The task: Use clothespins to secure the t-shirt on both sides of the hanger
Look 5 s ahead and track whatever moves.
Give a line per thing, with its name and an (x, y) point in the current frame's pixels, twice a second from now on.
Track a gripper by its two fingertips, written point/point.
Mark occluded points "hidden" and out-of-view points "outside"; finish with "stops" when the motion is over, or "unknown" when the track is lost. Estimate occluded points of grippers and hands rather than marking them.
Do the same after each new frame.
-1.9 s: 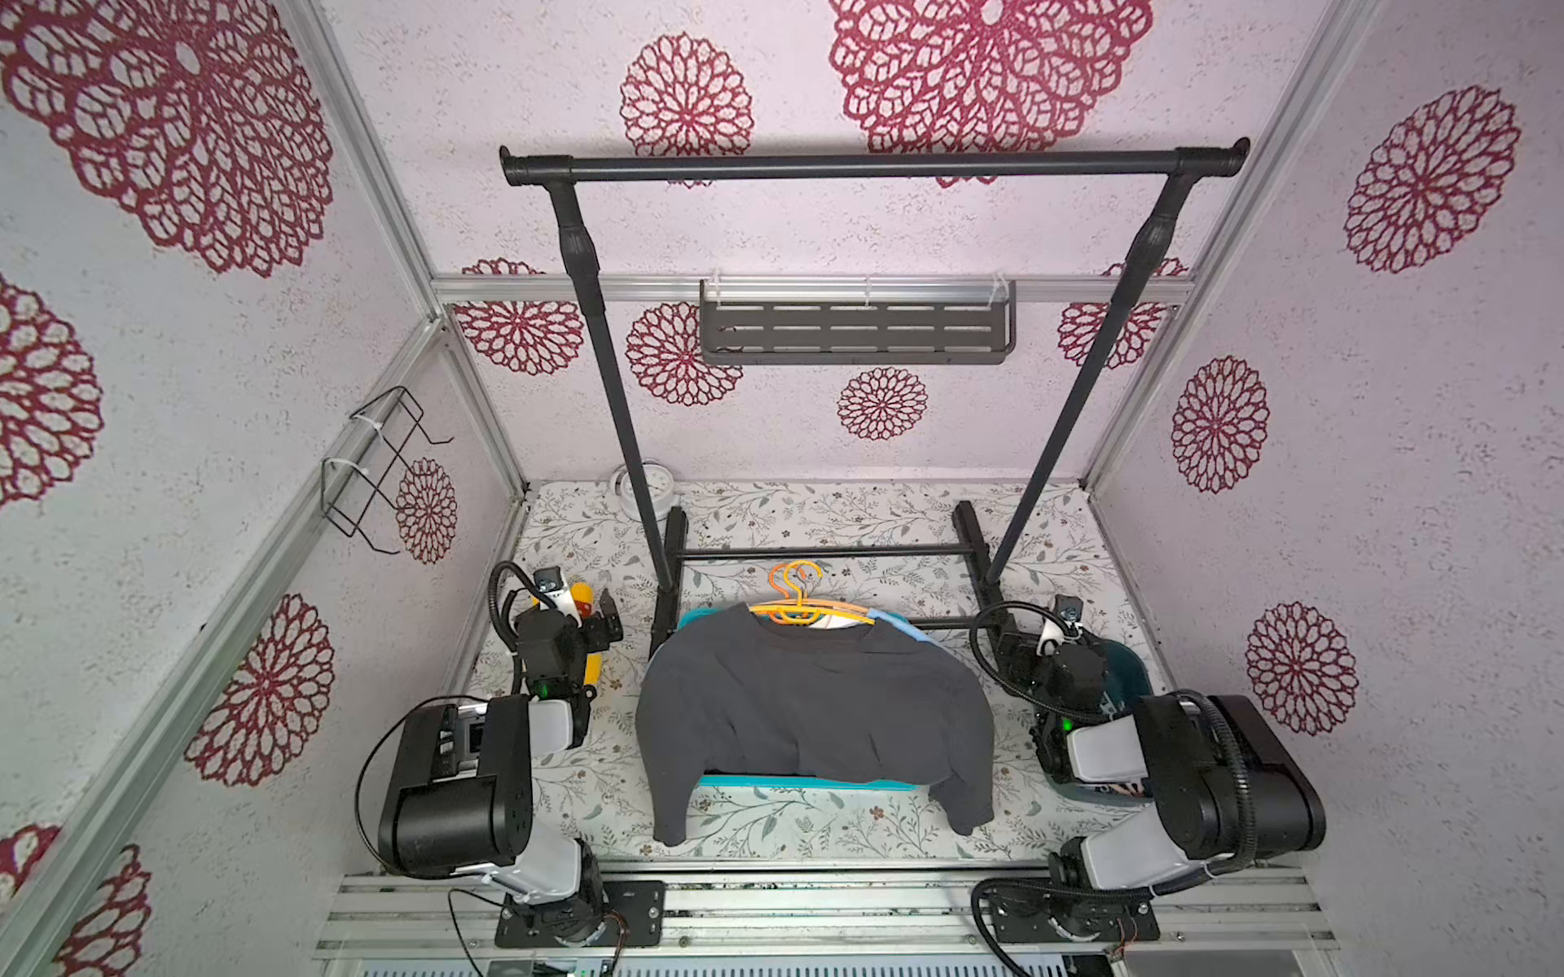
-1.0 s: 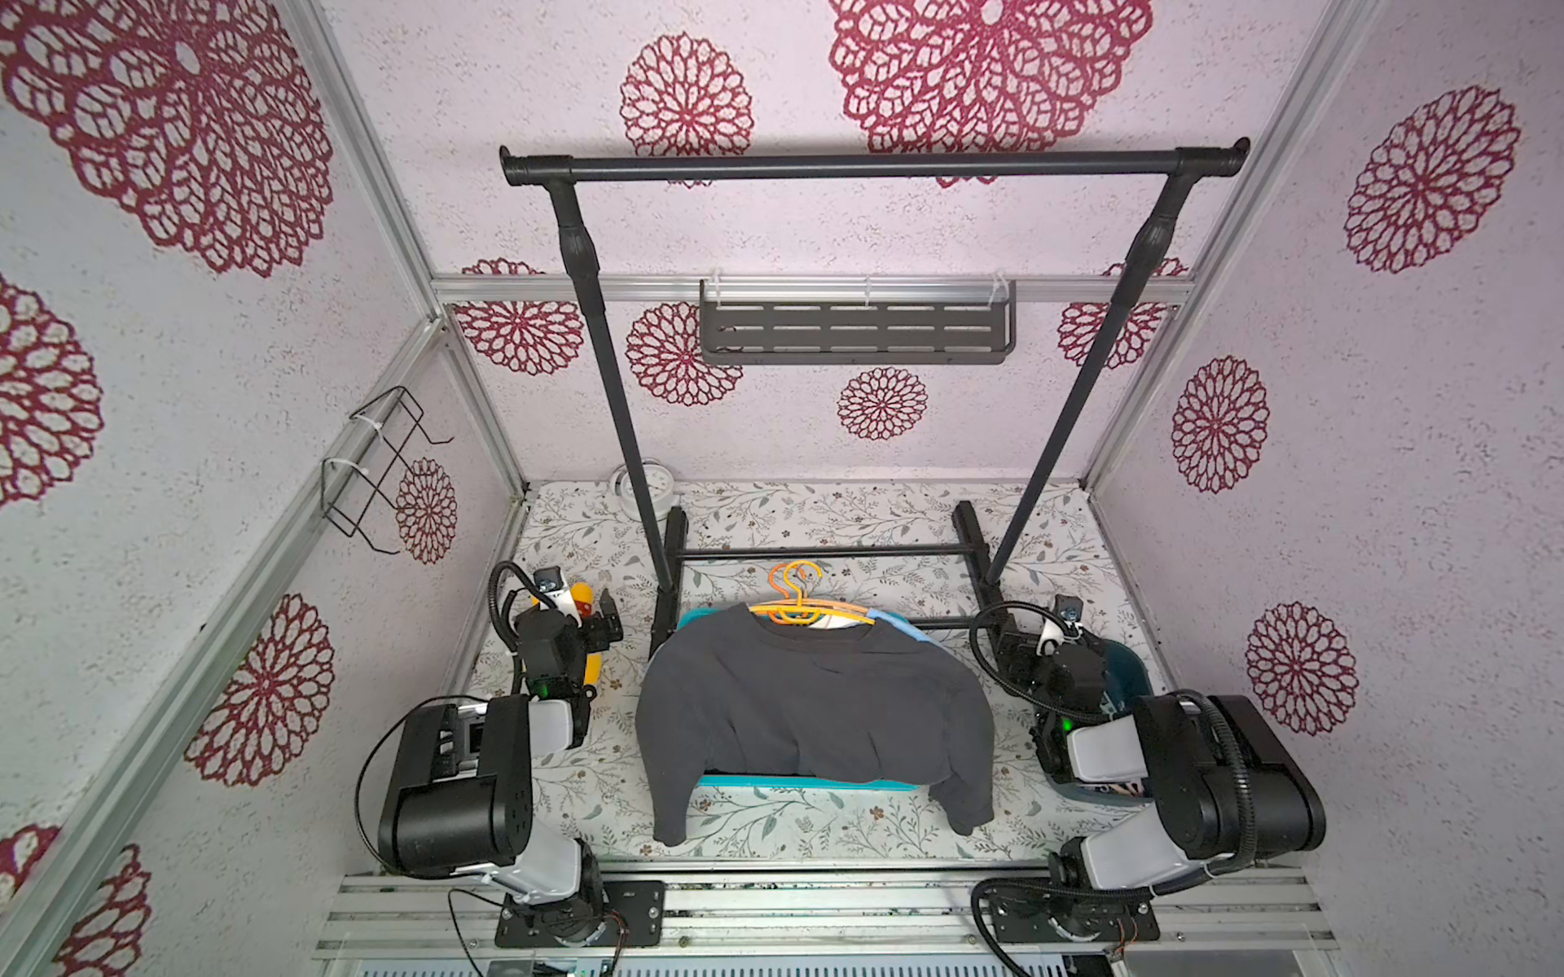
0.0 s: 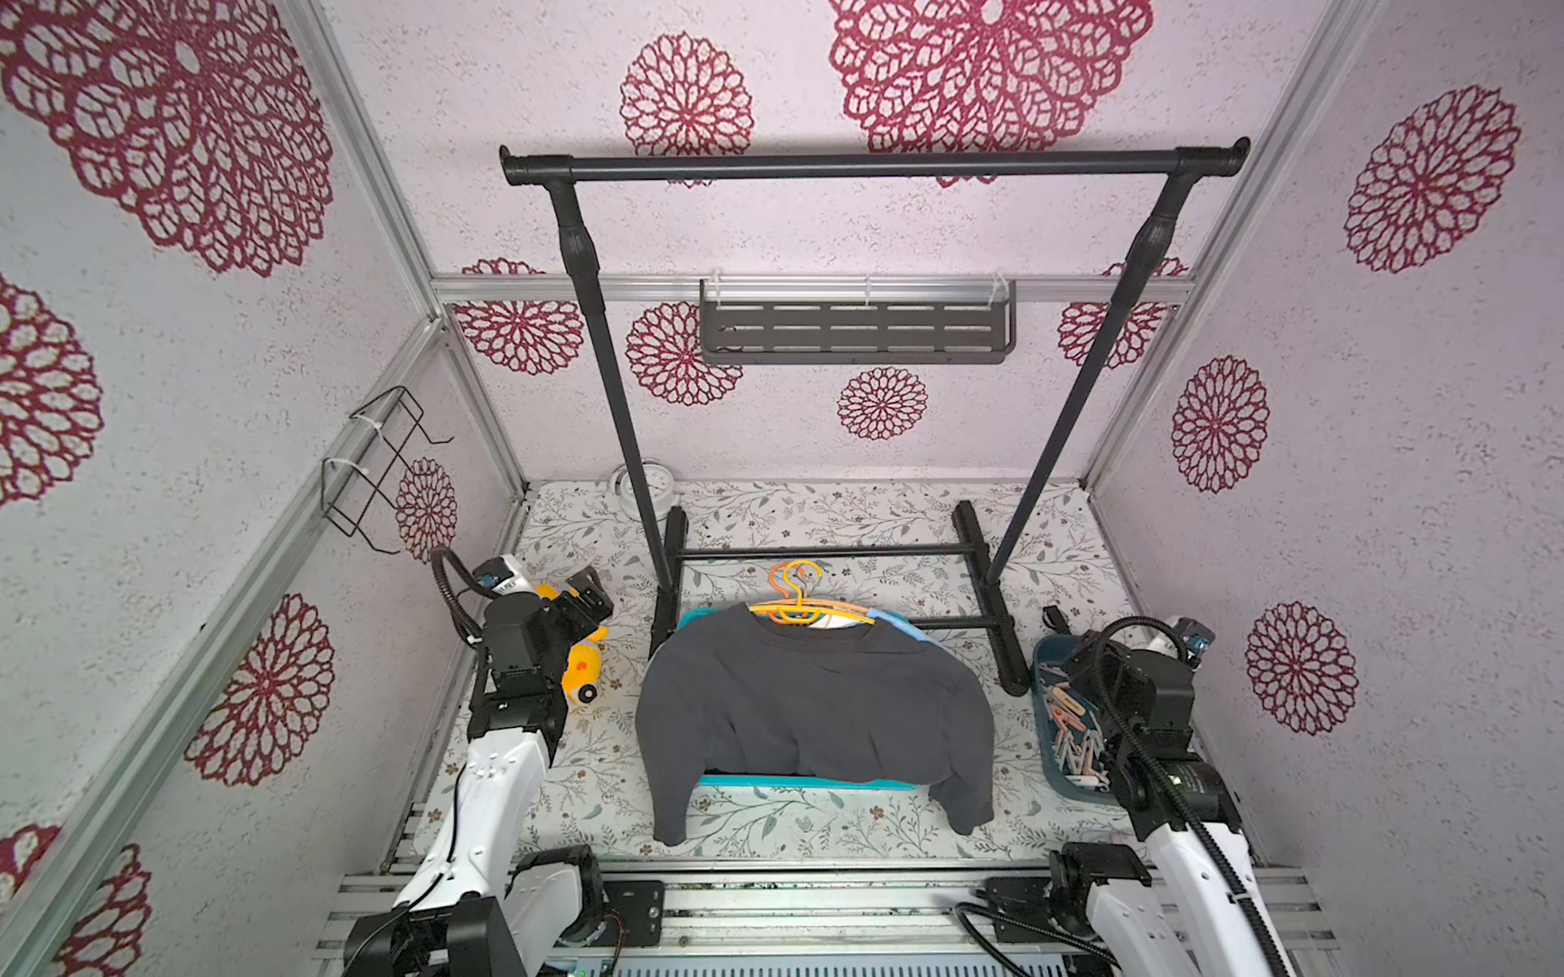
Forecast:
robot's left gripper: (543, 606)/(592, 572) (601, 605)/(646, 572) (599, 596)/(654, 572) (608, 608)/(663, 587) stops
robot's right gripper: (1085, 638)/(1134, 675) (1084, 676)/(1117, 709) (1058, 633)/(1109, 625) (1057, 712)/(1084, 693) (1059, 710)/(1081, 690) (1053, 697)/(1074, 677) (1052, 698)/(1068, 682) (1057, 695)/(1067, 684) (1061, 692)/(1067, 686) (1072, 682)/(1079, 676) (1075, 663)/(1084, 658)

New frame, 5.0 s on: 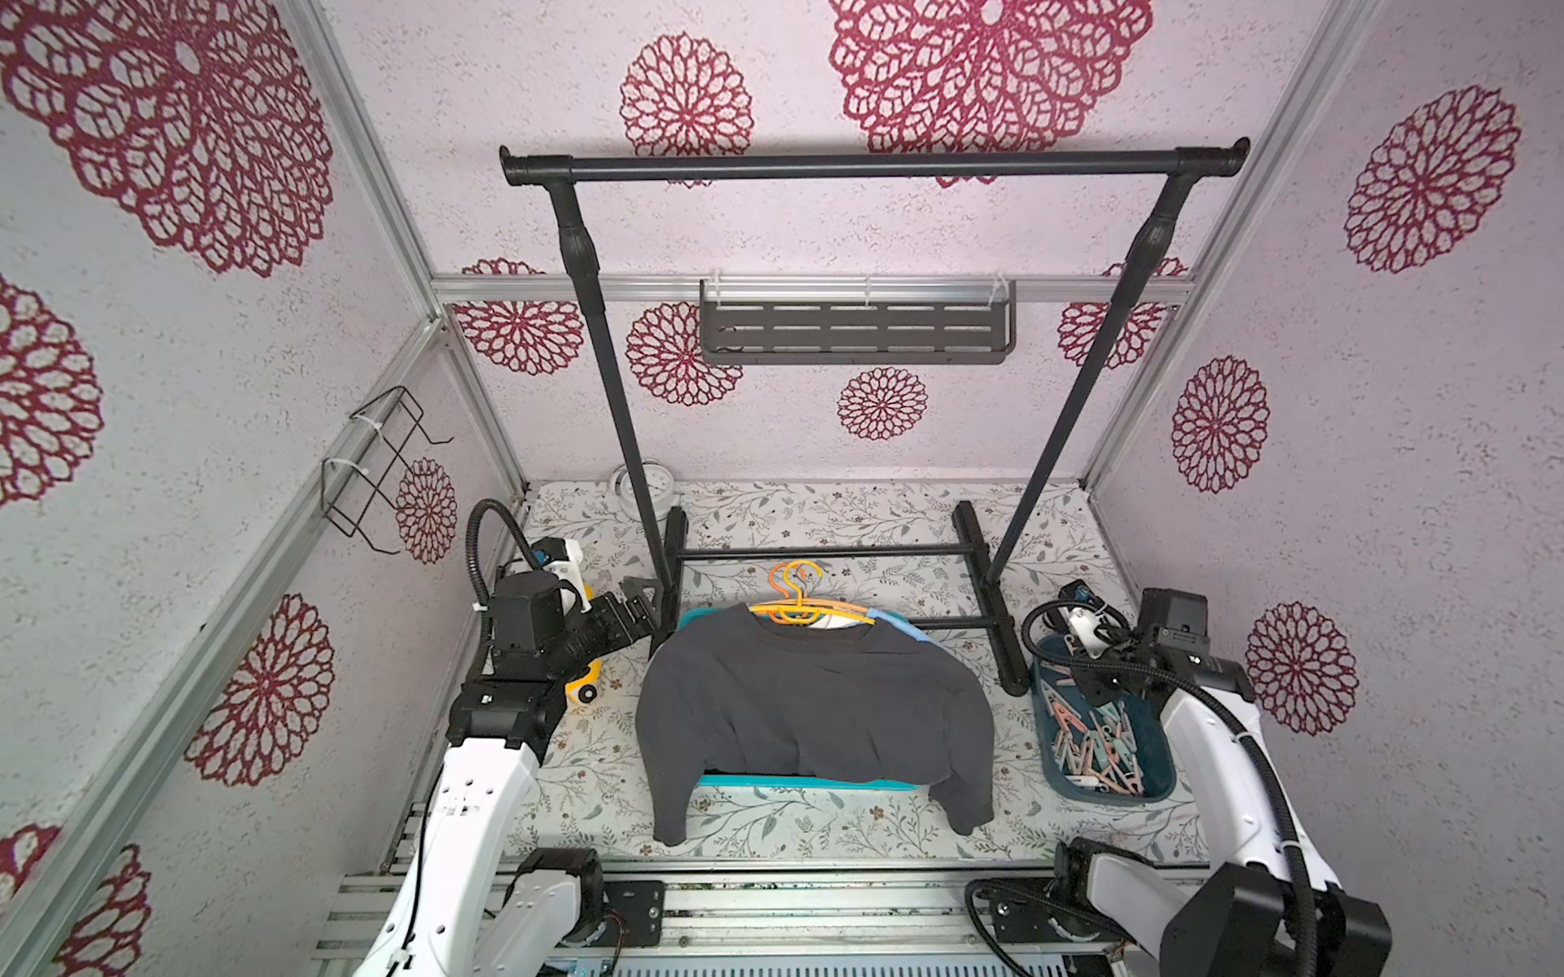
orange clothespin: hidden (1070, 620) (1023, 599) (954, 598) (913, 614) (897, 623) (893, 627) (896, 630) (897, 630) (880, 605) (860, 575)
robot's left gripper: (608, 608)/(661, 586) (645, 604)/(695, 590) (750, 595)/(800, 605) (857, 602)/(888, 635) (893, 616)/(908, 658) (899, 626)/(904, 663) (899, 625)/(900, 659) (901, 631)/(901, 660) (903, 646)/(902, 659) (892, 622)/(895, 633) (851, 586)/(858, 594)
robot's right gripper: (1075, 663)/(1084, 658) (1065, 629)/(1074, 627) (1029, 599)/(1036, 597) (954, 609)/(959, 601) (920, 632)/(923, 620) (904, 631)/(907, 618) (901, 640)/(903, 625) (905, 644)/(907, 628) (902, 645)/(904, 629) (898, 635)/(919, 585) (926, 584)/(952, 583)

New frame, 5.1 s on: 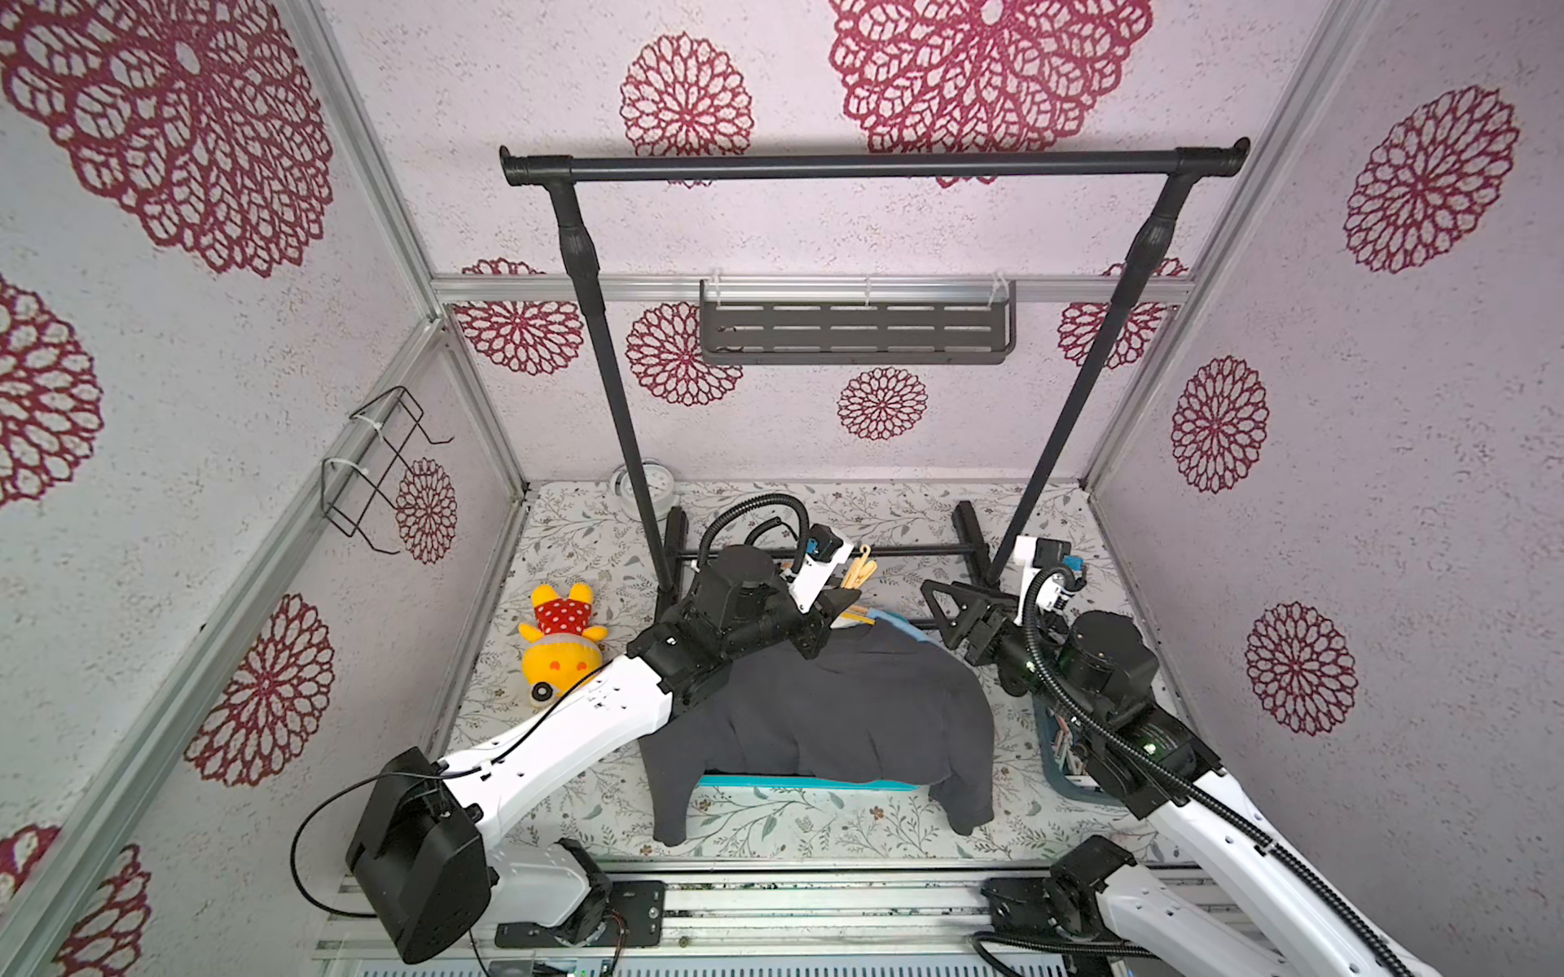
orange clothespin: (858, 572) (870, 576) (872, 581) (873, 581) (876, 583) (890, 592) (921, 606) (958, 615) (967, 624) stops
robot's left gripper: (851, 587)/(858, 595) (864, 594)/(871, 602) (867, 599)/(874, 607) (865, 598)/(872, 606) (864, 599)/(871, 607) (838, 587)/(869, 620) (787, 579)/(828, 604) (756, 561)/(784, 563) (766, 563)/(792, 562) (775, 575)/(793, 573) (784, 577)/(790, 577)
robot's right gripper: (922, 585)/(948, 587) (879, 577)/(901, 584) (866, 571)/(885, 579) (868, 565)/(883, 573) (871, 567)/(879, 572) (889, 564)/(897, 568) (929, 576)/(937, 579) (972, 590)/(981, 592) (972, 597)/(981, 599) stops

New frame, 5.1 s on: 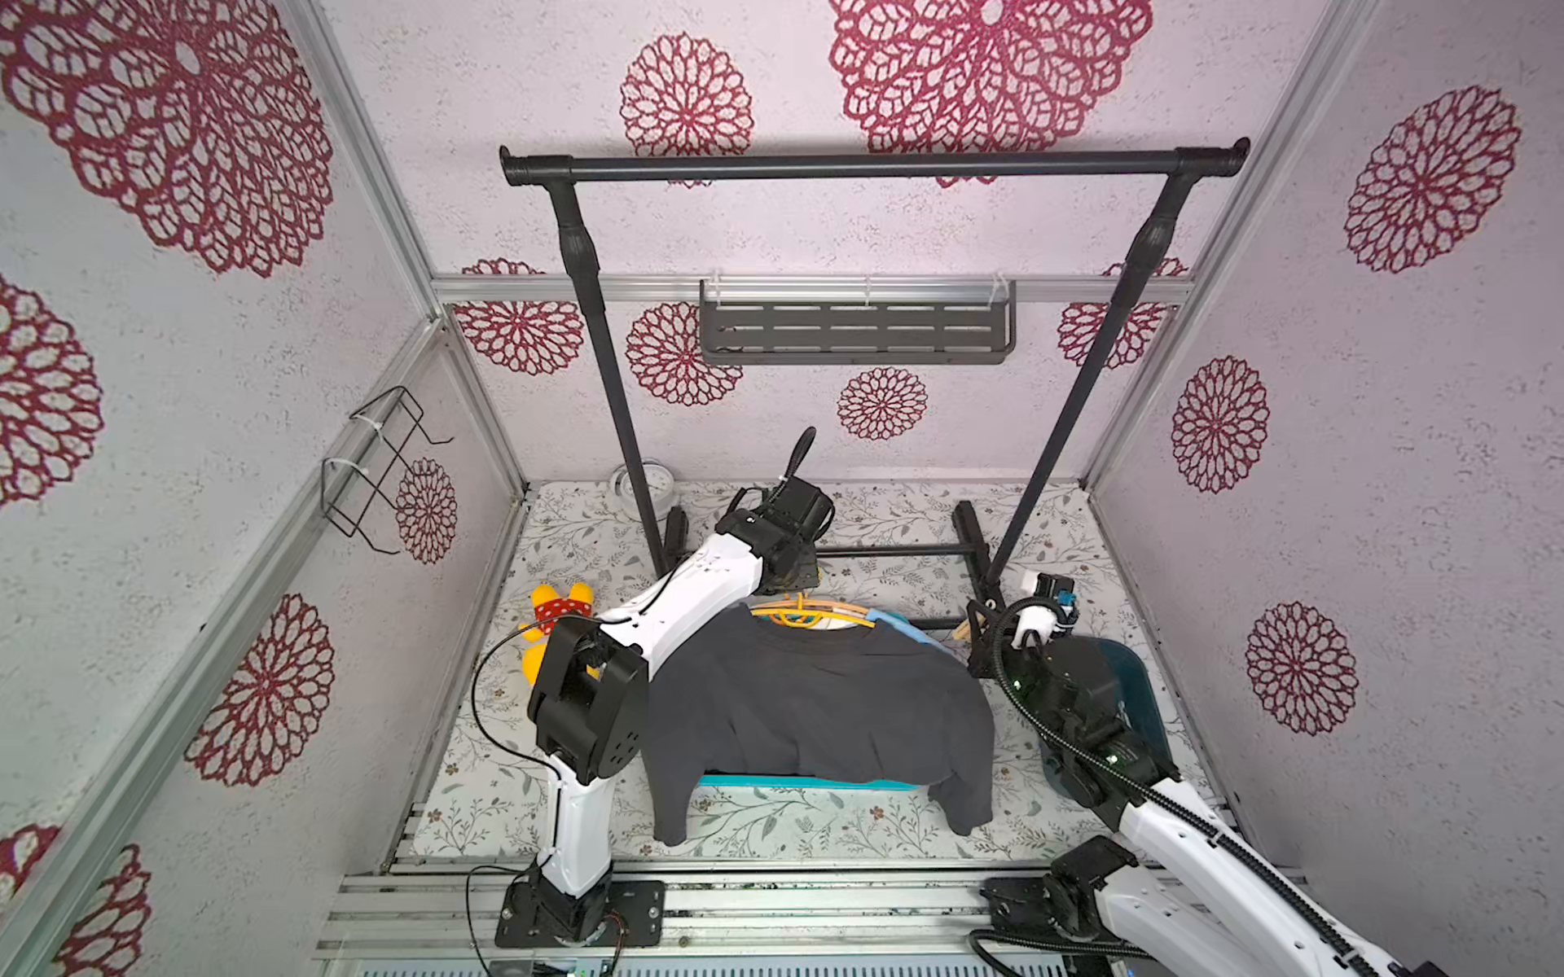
orange clothespin: (965, 633) (963, 620) (957, 608) (970, 594) (982, 596) (987, 608) (983, 619) (974, 632) (969, 631) (972, 616) (964, 617)
yellow hanger: (809, 606) (810, 594) (811, 583) (827, 578) (841, 577) (843, 579) (841, 582) (833, 586) stops
robot's left gripper: (783, 576)/(789, 575) (782, 556)/(789, 555) (783, 540)/(788, 540) (811, 531)/(816, 532) (823, 529)/(827, 531) (824, 528)/(828, 530) (824, 531)/(827, 534) (814, 528)/(816, 531) stops
robot's right gripper: (971, 605)/(980, 605) (975, 600)/(985, 599) (955, 587)/(962, 582) (970, 576)/(976, 569) (980, 583)/(985, 575) (987, 592)/(991, 583) (984, 603)/(987, 593) (978, 615)/(980, 604) (968, 614)/(969, 604) (969, 607)/(973, 593) (972, 607)/(991, 571)

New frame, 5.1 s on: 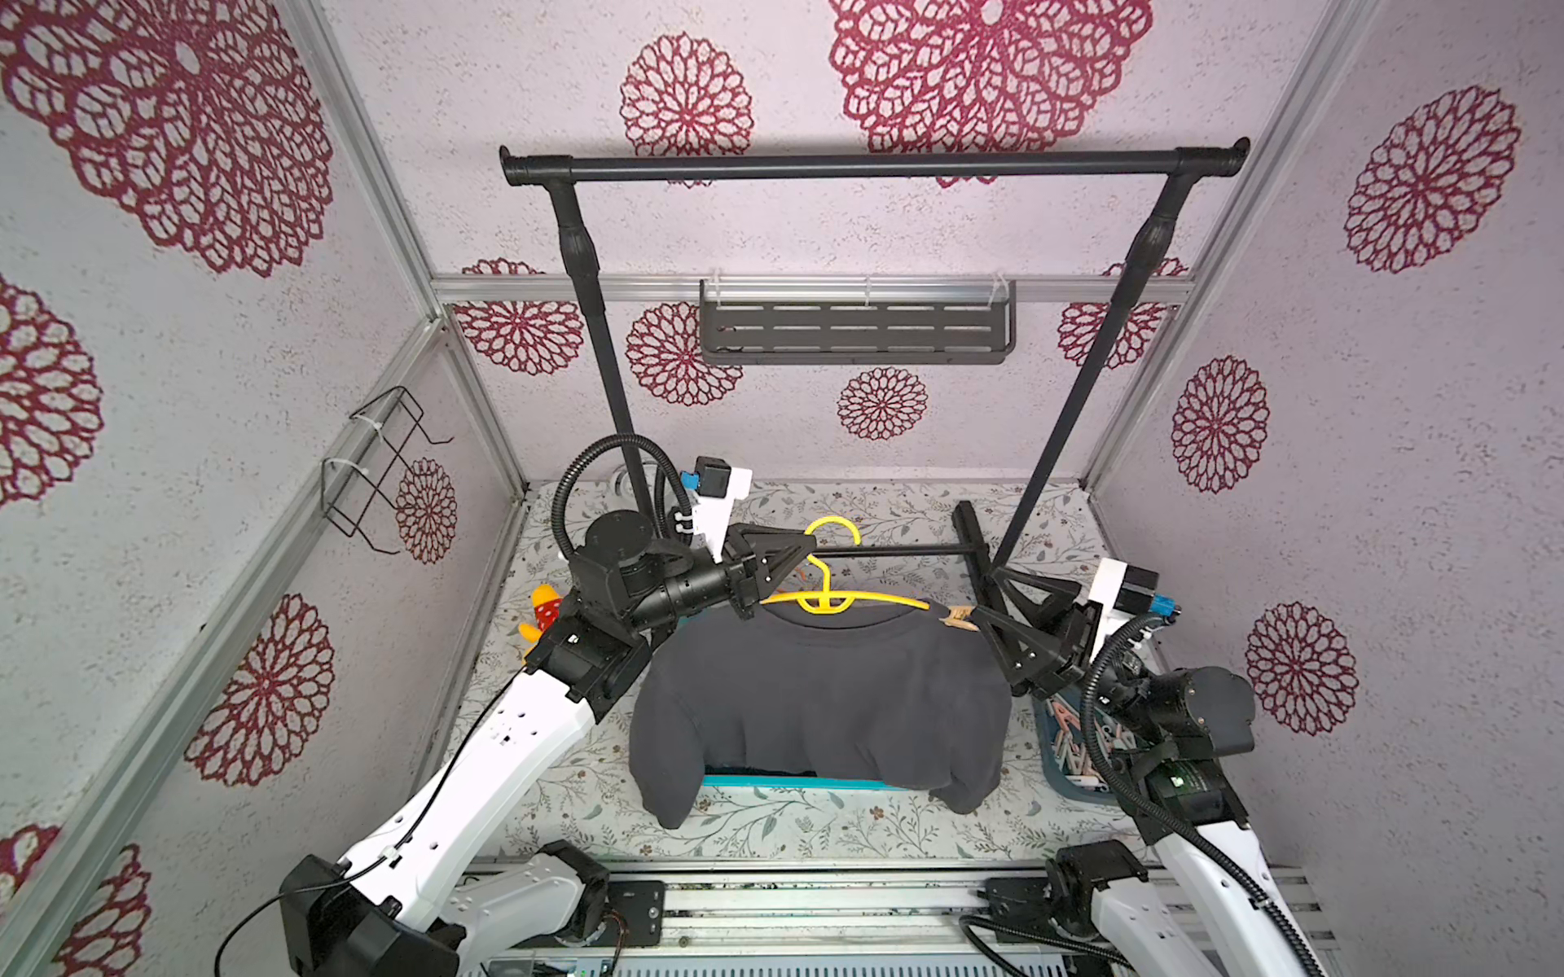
orange clothespin: (963, 618) (947, 617) (928, 613) (909, 609) stops
pink clothespin: (1066, 716) (1066, 716) (1066, 716) (1066, 716) (1066, 716) (1066, 716) (1066, 716) (1066, 716) (1066, 715) (1065, 712) (1041, 675)
robot's left gripper: (808, 537)/(811, 539) (799, 540)/(802, 541) (792, 547)/(795, 547) (758, 548)/(787, 548) (679, 550)/(727, 553) (669, 573)/(718, 576) (670, 574)/(719, 579) (671, 575)/(719, 579) (672, 576)/(720, 580) (679, 582)/(725, 587) (686, 569)/(733, 577)
robot's right gripper: (974, 608)/(994, 572) (1077, 571)/(1115, 577) (1061, 627)/(1097, 649) (1091, 665)/(1107, 683) (1082, 674)/(1093, 690) (1068, 679)/(1078, 697) (1068, 673)/(1076, 689) (1070, 668)/(1077, 682) (1070, 674)/(1078, 688) (1074, 676)/(1075, 677) (1090, 628)/(1091, 629)

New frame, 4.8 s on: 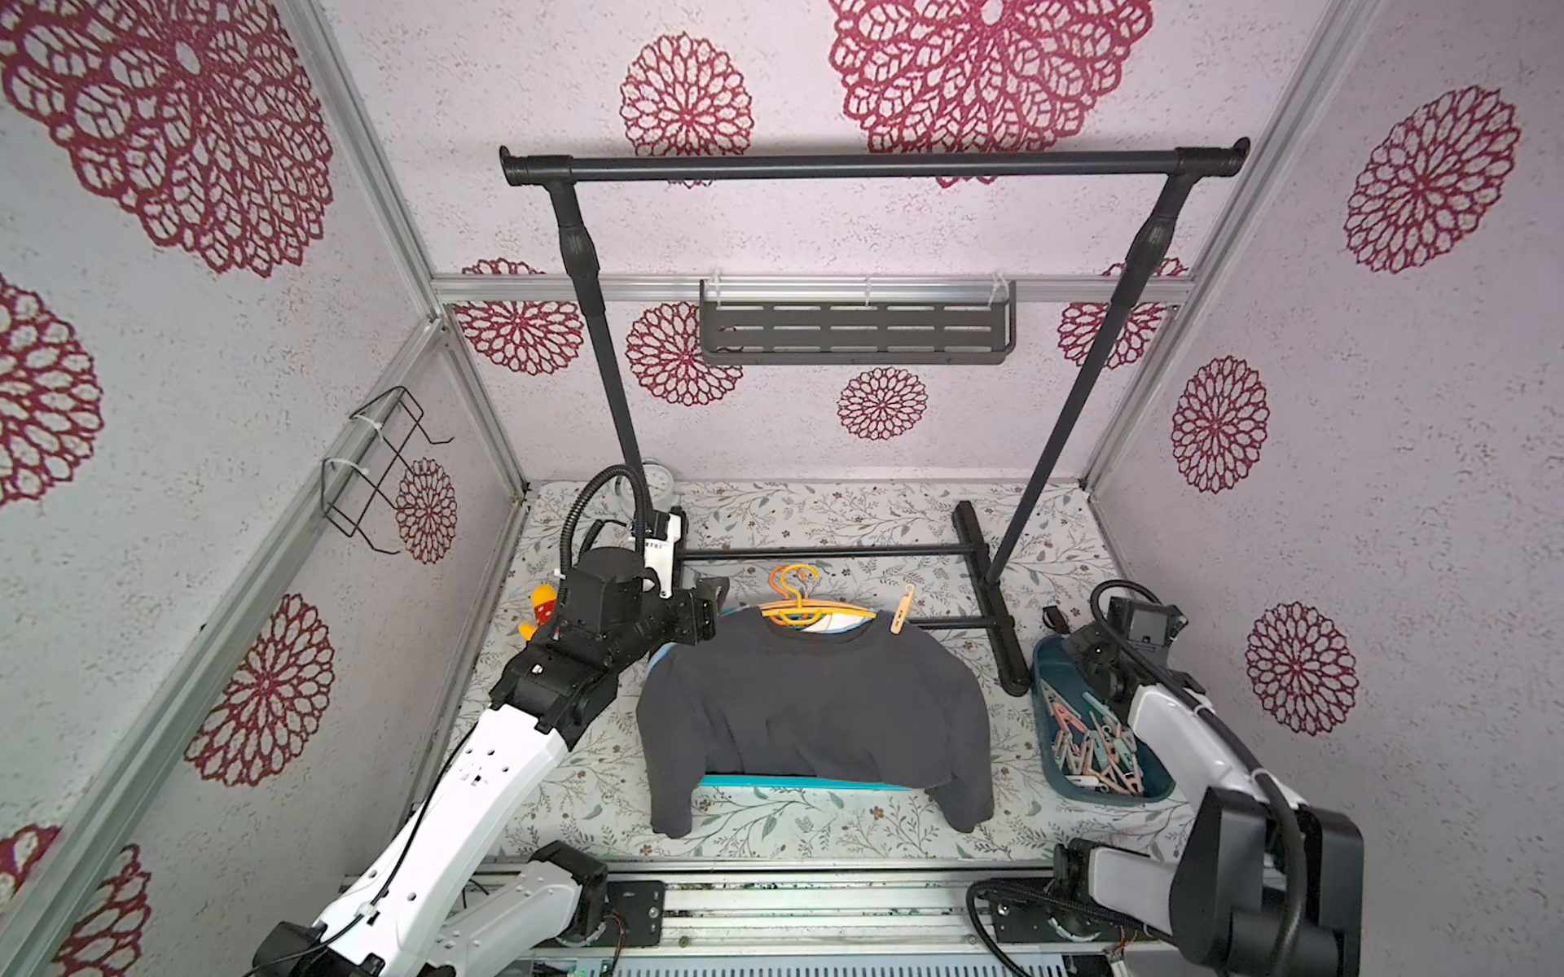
pink clothespin: (1061, 699) (1001, 629) (944, 621) (909, 622) (898, 618) (894, 618) (877, 609) (825, 583) (800, 566) (820, 560) (841, 553)
robot's left gripper: (679, 577)/(727, 583) (730, 560)/(773, 572) (805, 585)/(843, 611) (854, 598)/(887, 619) (880, 614)/(905, 630) (889, 627)/(905, 637) (892, 631)/(899, 635) (800, 594)/(809, 600) (783, 570)/(792, 578) (810, 558)/(819, 567) (836, 547)/(845, 557)
robot's right gripper: (1088, 649)/(1089, 650) (1025, 600)/(1026, 599) (942, 613)/(943, 611) (921, 611)/(921, 610) (908, 614)/(908, 613) (906, 613)/(906, 612) (908, 622)/(908, 600) (914, 617)/(957, 564) (928, 548)/(957, 545) (868, 541)/(880, 549) (865, 536)/(872, 544)

